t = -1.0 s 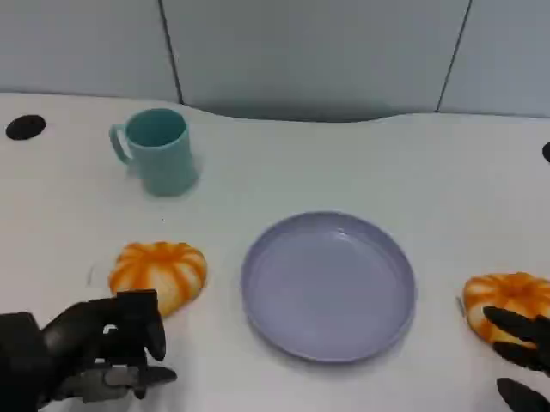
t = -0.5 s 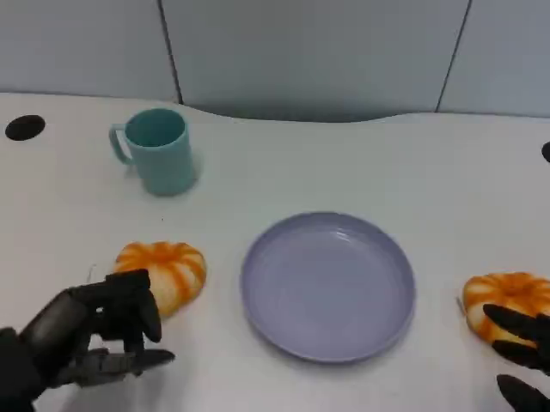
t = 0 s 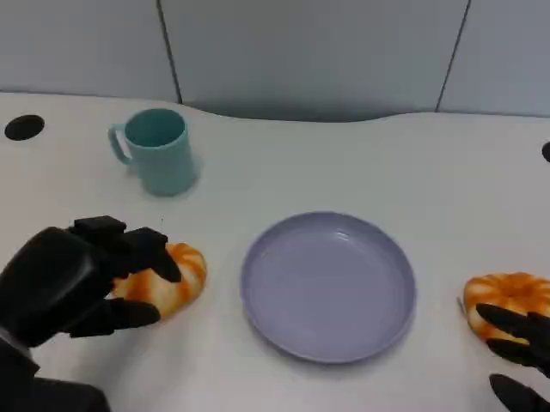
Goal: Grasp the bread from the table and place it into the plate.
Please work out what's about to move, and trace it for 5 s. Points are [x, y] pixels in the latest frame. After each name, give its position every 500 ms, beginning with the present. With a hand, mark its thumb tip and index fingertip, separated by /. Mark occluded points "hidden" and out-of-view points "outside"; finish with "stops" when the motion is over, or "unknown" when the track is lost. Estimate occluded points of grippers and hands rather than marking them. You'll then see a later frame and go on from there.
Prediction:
orange striped round bread: [158, 280] [158, 280] [158, 280] [156, 276] [154, 273] [152, 270] [158, 242] [200, 226] [265, 238] [294, 264] [320, 282]
left black robot hand: [158, 315]/[178, 280] [158, 306]/[191, 249] [157, 297]/[204, 219] [157, 291]/[195, 222] [157, 284]/[186, 226] [157, 278]/[178, 229] [169, 249]/[178, 200] [213, 231]/[214, 183] [272, 242]/[287, 195] [298, 256]/[325, 215] [306, 265]/[346, 224]
right black robot hand: [491, 377]/[477, 306] [489, 376]/[476, 305] [488, 376]/[474, 304] [492, 375]/[478, 302] [495, 374]/[482, 299] [498, 373]/[486, 297] [496, 368]/[486, 292] [495, 363]/[485, 289] [493, 362]/[483, 289] stops

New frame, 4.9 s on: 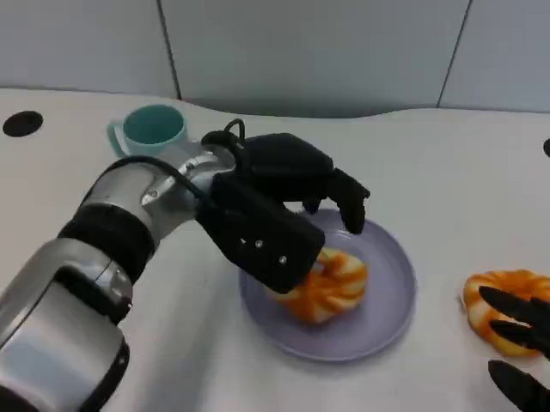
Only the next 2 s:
orange striped round bread: [318, 284] [329, 272] [339, 260] stops
left black robot hand: [319, 267]/[355, 232] [257, 260]/[312, 192] [195, 252]/[269, 152] [168, 318]/[202, 256] [174, 346]/[170, 328]
right black robot hand: [490, 363]/[480, 289] [491, 365]/[481, 291] [492, 367]/[482, 292] [495, 365]/[486, 292] [501, 367]/[491, 294]

